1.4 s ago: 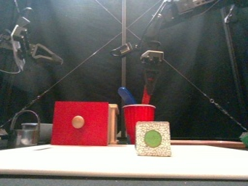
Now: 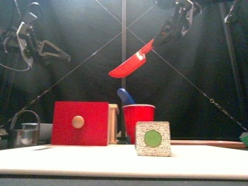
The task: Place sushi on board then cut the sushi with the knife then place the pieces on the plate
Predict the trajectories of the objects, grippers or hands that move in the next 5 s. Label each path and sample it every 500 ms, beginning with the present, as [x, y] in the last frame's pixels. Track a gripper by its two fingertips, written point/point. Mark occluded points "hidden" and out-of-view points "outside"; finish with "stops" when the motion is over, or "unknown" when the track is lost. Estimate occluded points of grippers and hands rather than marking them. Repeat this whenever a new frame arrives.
red plastic knife: [133, 62] [126, 59] [120, 56] [121, 56] [128, 58] [135, 61] [137, 63] [137, 64] [137, 64] [135, 65] [133, 66]
wooden box with red drawer: [84, 123] [84, 123] [84, 123] [84, 123] [84, 123] [84, 123] [87, 124] [91, 124] stops
left gripper: [71, 57]/[69, 61] [82, 54]/[77, 62] [93, 50]/[86, 63] [96, 60]/[88, 72] [93, 79]/[87, 86] [90, 97]/[86, 101] [94, 108]/[90, 109] [92, 111]/[89, 113] [85, 108]/[82, 109] [92, 98]/[89, 100] [100, 88]/[96, 91]
right gripper: [153, 48]/[152, 43] [149, 46]/[149, 45] [145, 44]/[146, 46] [147, 44]/[149, 48] [155, 46]/[156, 50] [162, 47]/[164, 52] [164, 49]/[166, 54] [164, 49]/[166, 54] [164, 49]/[166, 54] [164, 50]/[165, 54] [163, 51]/[165, 55]

